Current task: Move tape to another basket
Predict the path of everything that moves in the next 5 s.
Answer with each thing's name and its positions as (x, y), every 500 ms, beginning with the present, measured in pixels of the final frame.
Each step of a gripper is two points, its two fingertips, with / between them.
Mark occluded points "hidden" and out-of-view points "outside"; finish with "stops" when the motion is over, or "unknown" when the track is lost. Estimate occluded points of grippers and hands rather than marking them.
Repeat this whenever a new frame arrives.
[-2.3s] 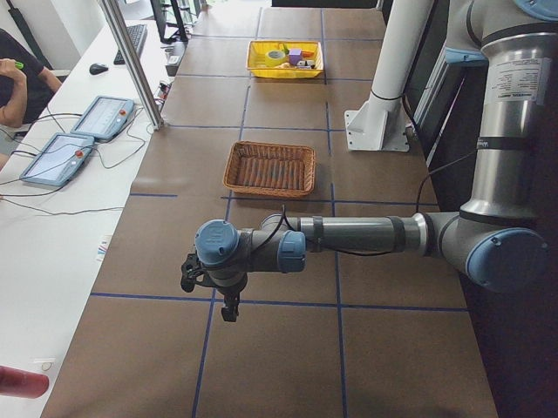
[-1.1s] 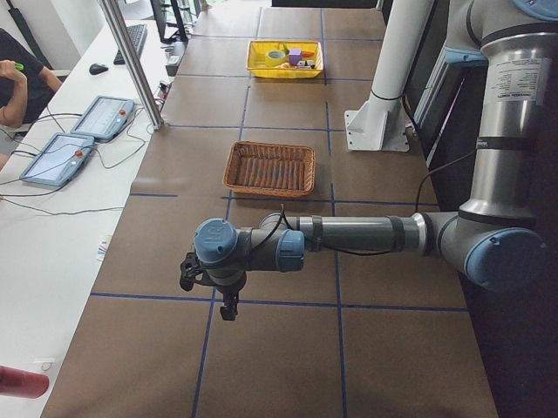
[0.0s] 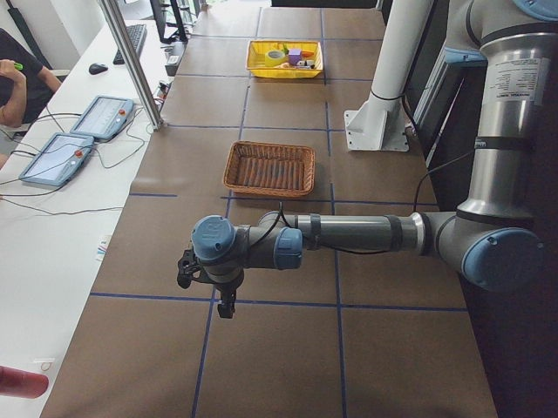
robot's right gripper: (271, 1)/outside (266, 14)/(262, 7) (264, 24)/(263, 18) (267, 36)/(267, 29) (268, 48)/(268, 40) (268, 54)/(268, 46) (270, 55)/(270, 47) (275, 59)/(275, 50) (276, 60)/(276, 52) (277, 58)/(277, 56) (275, 49)/(275, 48)

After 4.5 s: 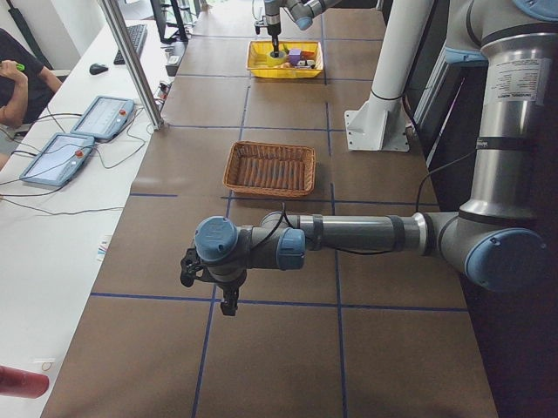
yellow tape roll: (276, 58) (274, 49) (266, 46) (260, 45) (266, 45) (272, 46) (282, 46) (298, 46) (316, 47) (326, 47) (328, 48)
robot's left gripper: (235, 307)/(240, 275) (235, 304)/(240, 272) (232, 299)/(238, 268) (231, 265)/(237, 237) (243, 204)/(245, 178) (255, 161)/(253, 136) (273, 123)/(266, 98) (298, 82)/(287, 59) (310, 66)/(299, 45) (320, 62)/(308, 42) (325, 57)/(313, 37)
robot's right gripper: (277, 58)/(277, 56) (275, 49)/(275, 47) (268, 38)/(268, 37) (261, 48)/(262, 47) (267, 53)/(268, 53) (273, 53)/(274, 54) (283, 57)/(284, 59) (301, 59)/(302, 62) (322, 60)/(322, 63) (327, 60)/(328, 64) (328, 62)/(328, 66)

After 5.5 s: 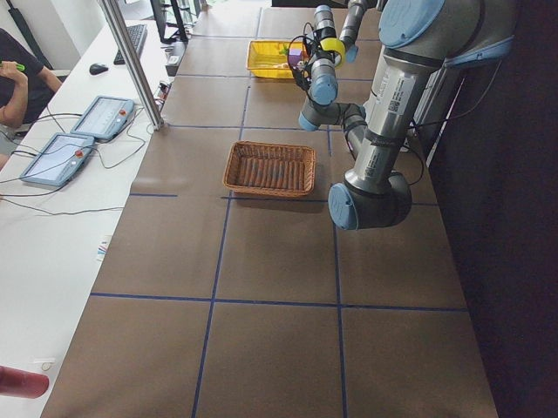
yellow tape roll: (331, 51) (332, 52) (333, 52) (333, 52) (332, 53) (318, 66) (303, 79) (290, 97) (279, 119) (275, 138) (275, 153)
robot's left gripper: (326, 55)/(314, 35) (328, 53)/(315, 34) (328, 52)/(317, 34) (325, 46)/(321, 39) (325, 44)/(323, 40) (321, 46)/(318, 42) (303, 60)/(300, 55) (287, 83)/(285, 78) (276, 106)/(275, 102) (274, 129)/(273, 124) (274, 151)/(273, 147)
robot's right gripper: (332, 65)/(333, 69) (333, 66)/(334, 70) (332, 66)/(332, 70) (331, 64)/(333, 71) (329, 56)/(332, 74) (326, 55)/(329, 73) (305, 51)/(306, 68) (274, 61)/(273, 68) (257, 64)/(257, 62) (252, 54)/(251, 46) (252, 31)/(250, 24)

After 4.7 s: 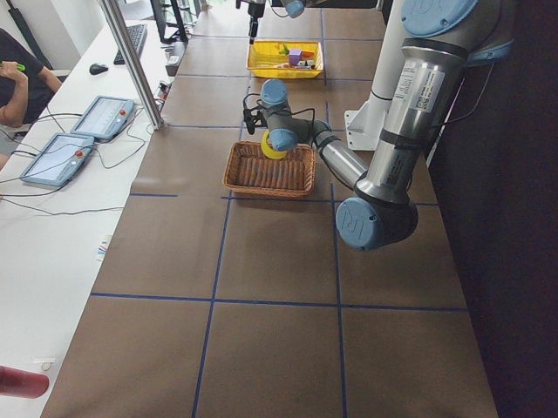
yellow tape roll: (275, 145) (275, 157) (275, 169) stops
robot's left gripper: (274, 136)/(273, 132) (275, 156)/(274, 152) (278, 163)/(278, 159) (270, 167)/(271, 154) (249, 171)/(252, 152) (236, 209)/(242, 186) (246, 243)/(251, 217) (258, 266)/(262, 239) (263, 288)/(268, 259) (265, 302)/(272, 271) (266, 310)/(271, 279)
robot's right gripper: (251, 46)/(251, 39) (252, 26)/(250, 18) (256, 11)/(253, 3) (260, 6)/outside (264, 2)/outside outside outside outside (277, 1)/outside stops

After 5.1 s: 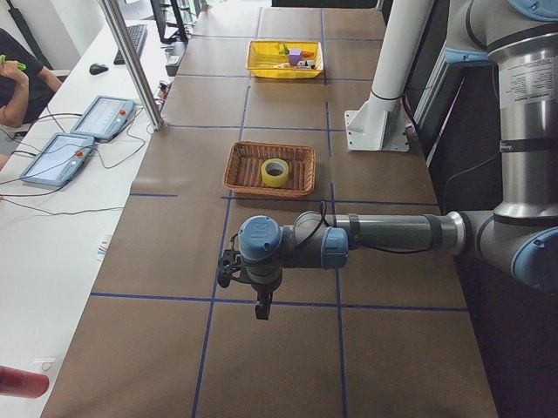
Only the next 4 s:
robot's left gripper: (266, 312)/(272, 280) (266, 314)/(271, 282) (264, 317)/(270, 285) (257, 313)/(264, 281) (252, 314)/(258, 281) stops

